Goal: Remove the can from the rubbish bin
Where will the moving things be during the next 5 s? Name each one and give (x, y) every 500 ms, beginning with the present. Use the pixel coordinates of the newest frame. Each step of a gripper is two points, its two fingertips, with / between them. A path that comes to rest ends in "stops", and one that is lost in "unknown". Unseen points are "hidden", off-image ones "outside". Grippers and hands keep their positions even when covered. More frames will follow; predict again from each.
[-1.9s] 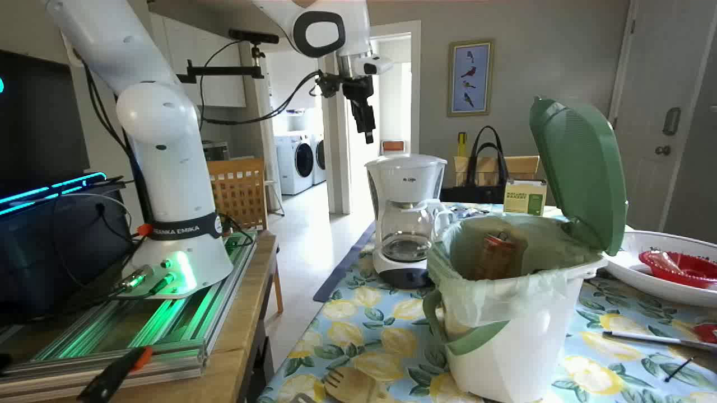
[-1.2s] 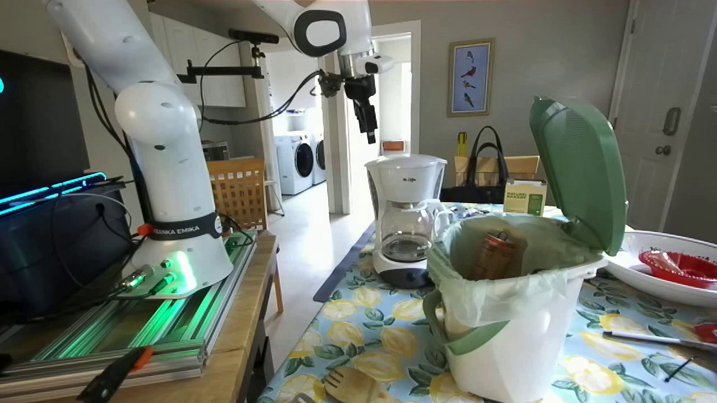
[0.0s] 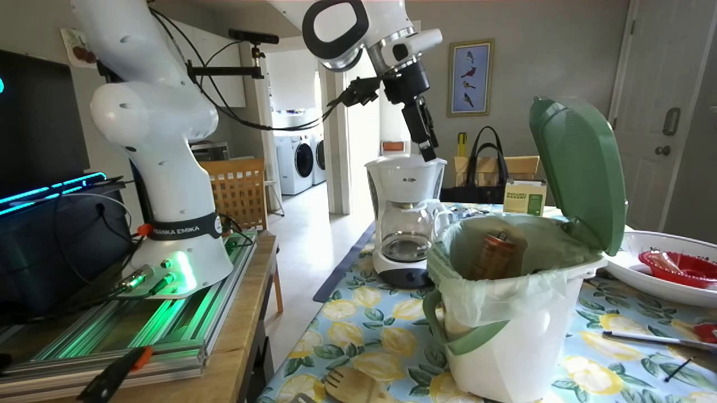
gripper: (432, 159)/(434, 148) (437, 186)/(442, 173) (448, 209)/(449, 195) (481, 224)/(481, 208) (488, 229)/(489, 212) (502, 246)/(502, 229) (507, 267)/(500, 248) (518, 268)/(497, 251) (534, 264)/(504, 251) (529, 273)/(499, 259) (525, 265)/(496, 251)

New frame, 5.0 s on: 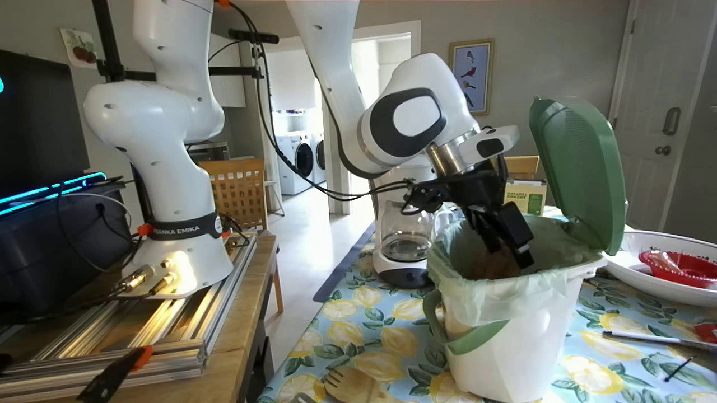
gripper: (525, 265)/(496, 251) (547, 261)/(514, 249) (543, 272)/(511, 258) (535, 274)/(508, 256) (523, 266)/(501, 247) (516, 261)/(495, 245) (516, 256)/(495, 242) (520, 258)/(497, 243) (517, 262)/(493, 245) (524, 268)/(498, 249) (532, 271)/(505, 251)

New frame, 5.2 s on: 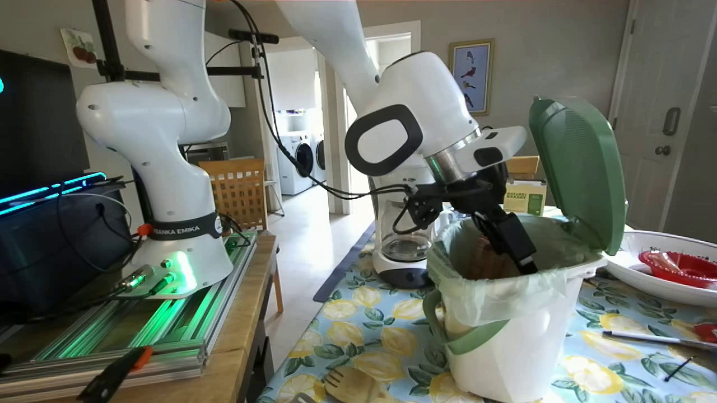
gripper: (529, 275)/(503, 253) (528, 273)/(503, 250) (541, 278)/(512, 255) (543, 286)/(512, 263) (541, 284)/(509, 262) (535, 281)/(503, 260) (533, 290)/(502, 270) (531, 290)/(516, 282) (523, 284)/(523, 284) (520, 281)/(520, 281) (514, 265)/(514, 264)

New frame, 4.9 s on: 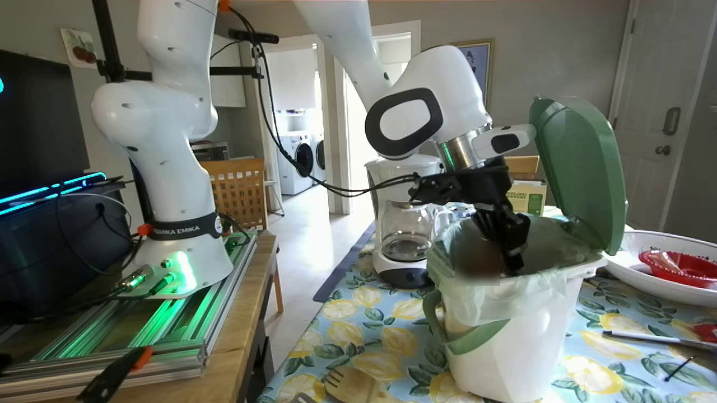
tall silver can: hidden (507, 296) (504, 270) (501, 243) (494, 215) (476, 188) (455, 176) (433, 179) (421, 184) (412, 197) (407, 215)
gripper: (516, 268)/(515, 267) (509, 248)/(509, 247) (510, 221)/(510, 221) (504, 200)/(504, 200) (497, 165)/(496, 166) (476, 140)/(476, 140) (454, 128)/(454, 128) (430, 136)/(430, 136) (425, 140)/(424, 140) (419, 153)/(418, 153) (416, 172)/(415, 172)

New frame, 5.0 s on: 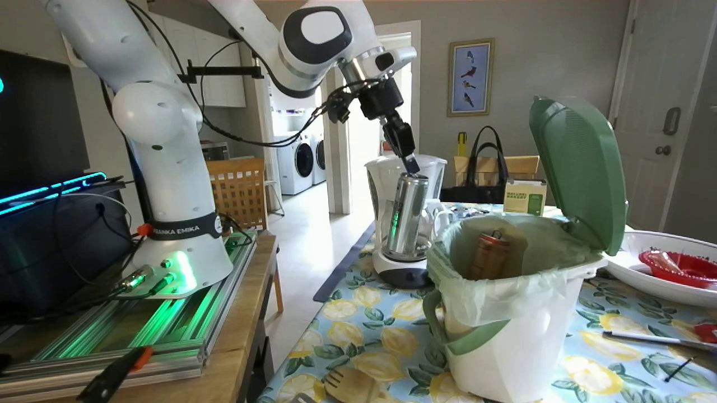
tall silver can: (407, 215) (409, 231) (411, 249) (411, 260) (412, 269) (412, 278) (412, 284) (411, 289) (409, 290) (405, 288) (400, 287)
gripper: (416, 172)/(415, 172) (417, 189)/(417, 189) (419, 206)/(418, 206) (418, 219)/(417, 219) (420, 227)/(420, 226) (420, 237)/(420, 237) (420, 245)/(420, 245) (423, 250)/(414, 244) (418, 252)/(402, 241) (409, 251)/(393, 240) (409, 250)/(393, 238)

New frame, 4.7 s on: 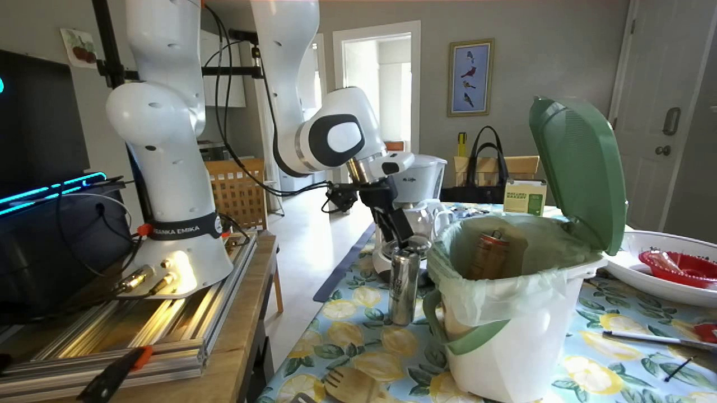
gripper: (406, 252)/(391, 240) (413, 242)/(397, 231) (412, 238)/(397, 227) (423, 215)/(413, 205) (444, 172)/(438, 167) (462, 137)/(451, 137) (485, 101)/(461, 112) (505, 77)/(463, 101) (543, 76)/(486, 108) (577, 87)/(510, 118) (589, 99)/(520, 126)

